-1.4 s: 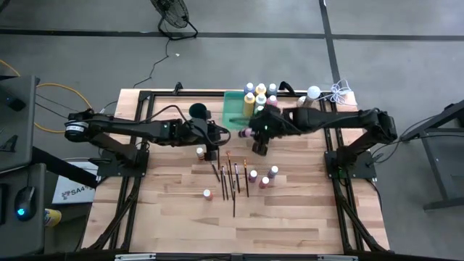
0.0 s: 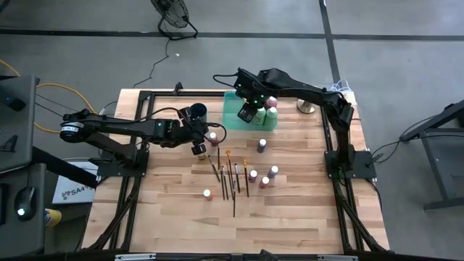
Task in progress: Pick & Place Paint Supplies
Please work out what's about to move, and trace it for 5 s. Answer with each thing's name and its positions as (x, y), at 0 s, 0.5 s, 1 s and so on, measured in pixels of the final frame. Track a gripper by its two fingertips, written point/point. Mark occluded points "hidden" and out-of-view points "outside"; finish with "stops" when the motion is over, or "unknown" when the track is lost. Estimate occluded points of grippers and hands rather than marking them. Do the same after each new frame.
robot's left gripper: (202, 120)/(205, 129) (201, 121)/(205, 130) (200, 121)/(204, 130) (200, 122)/(203, 131) (200, 122)/(203, 131) (200, 122)/(203, 131) (197, 122)/(201, 131) (193, 127)/(197, 135) (192, 135)/(194, 144) (195, 143)/(196, 152) (198, 142)/(199, 156)
robot's right gripper: (249, 111)/(251, 107) (249, 111)/(252, 107) (250, 112)/(253, 108) (250, 112)/(253, 109) (250, 113)/(253, 109) (250, 113)/(253, 108) (251, 112)/(254, 108) (259, 118)/(261, 114) (267, 139)/(268, 134) (274, 151)/(275, 146) (272, 156)/(274, 152)

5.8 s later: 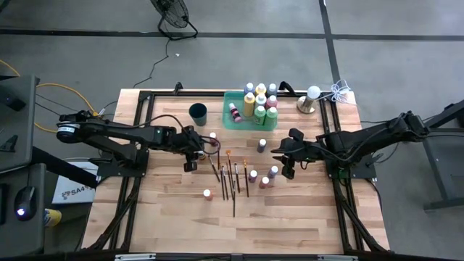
small ochre paint bottle: (201, 154) (207, 146) (219, 132) (234, 119) (244, 117) (248, 118) stops
robot's left gripper: (202, 147)/(202, 153) (207, 143)/(207, 149) (218, 125)/(219, 132) (232, 111)/(233, 117) (246, 110)/(247, 115) (248, 113)/(249, 118) (247, 113)/(249, 118) (246, 113)/(248, 118) (247, 109)/(251, 119) (236, 108)/(239, 118) (230, 116)/(233, 127)

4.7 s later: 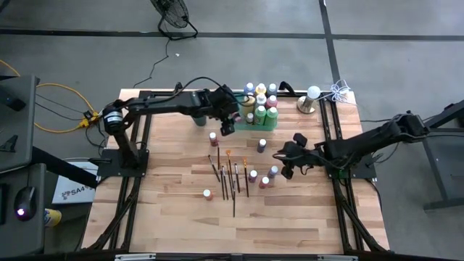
small dark blue paint bottle: (262, 146) (262, 146) (262, 146) (262, 146) (262, 146) (261, 145) (257, 144) (248, 142) (242, 143) stops
robot's left gripper: (232, 110)/(235, 121) (228, 118)/(231, 128) (229, 122)/(231, 132) (230, 123)/(232, 133) (230, 123)/(232, 133) (233, 124)/(234, 134) (239, 126)/(239, 136) (241, 133)/(240, 145) (242, 132)/(240, 144) (244, 136)/(242, 145) (243, 138)/(242, 144)
robot's right gripper: (275, 156)/(277, 152) (276, 148)/(278, 145) (271, 148)/(275, 140) (261, 152)/(264, 143) (259, 152)/(261, 146) (258, 151)/(259, 147) (255, 150)/(255, 147) (247, 148)/(248, 145) (240, 148)/(241, 144) stops

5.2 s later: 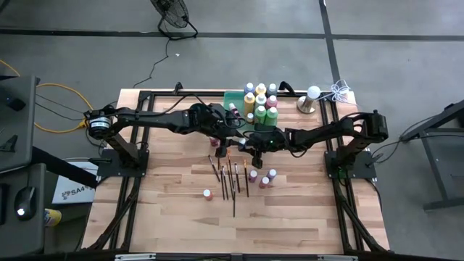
small dark blue paint bottle: (241, 144) (241, 144) (241, 144) (241, 135) (240, 121) (241, 116) (242, 118) stops
robot's left gripper: (243, 138)/(242, 144) (243, 135)/(241, 148) (244, 135)/(243, 145) (244, 138)/(243, 143) (240, 120)/(241, 125) (242, 109)/(244, 113) (243, 112)/(245, 116) (244, 115)/(246, 120) (243, 114)/(246, 120) (238, 111)/(240, 118) (226, 116)/(228, 122)
robot's right gripper: (241, 149)/(241, 145) (240, 148)/(241, 145) (239, 149)/(240, 145) (239, 149)/(240, 144) (247, 149)/(250, 139) (248, 152)/(251, 142) (249, 152)/(252, 142) (255, 152)/(258, 142) (260, 152)/(263, 142) (271, 152)/(276, 142) (286, 168)/(291, 159)

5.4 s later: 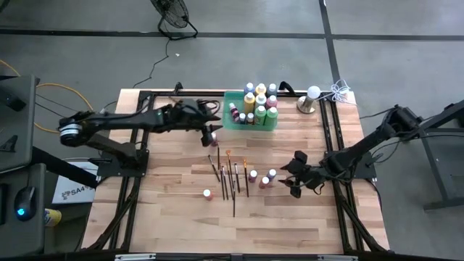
small purple paint bottle: (271, 175) (271, 175) (271, 175) (272, 171) (264, 154) (254, 148) (245, 146) stops
robot's left gripper: (220, 118)/(222, 125) (218, 124)/(220, 131) (218, 124)/(220, 131) (219, 124)/(221, 131) (233, 131)/(234, 138) (243, 136)/(242, 146) (242, 135)/(242, 148) (243, 134)/(242, 148) (244, 135)/(243, 148) (245, 135)/(243, 148) (248, 139)/(245, 152)
robot's right gripper: (278, 180)/(280, 169) (271, 185)/(273, 175) (267, 181)/(269, 173) (268, 181)/(269, 176) (261, 159)/(263, 155) (248, 154)/(249, 150) (240, 154)/(242, 150) stops

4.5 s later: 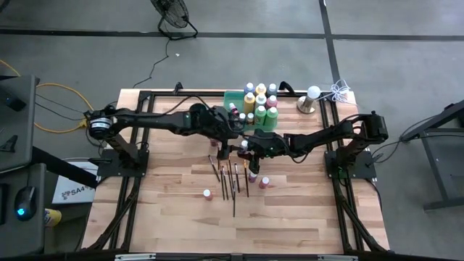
small purple paint bottle: (244, 147) (244, 148) (244, 149) (242, 142) (239, 125) (236, 117) stops
robot's left gripper: (245, 135)/(243, 148) (248, 139)/(245, 152) (247, 145)/(246, 150) (244, 137)/(244, 143) (238, 119)/(239, 124) (234, 108)/(236, 113) (234, 112)/(236, 117) (236, 115)/(238, 119) (234, 114)/(238, 122) (232, 111)/(236, 119) (226, 111)/(230, 119)
robot's right gripper: (238, 155)/(239, 150) (239, 156)/(240, 151) (239, 156)/(240, 151) (244, 156)/(246, 148) (248, 159)/(251, 150) (249, 161)/(252, 152) (249, 158)/(252, 149) (249, 153)/(253, 144) (256, 153)/(259, 143) (275, 160)/(280, 150) (276, 184)/(278, 175)

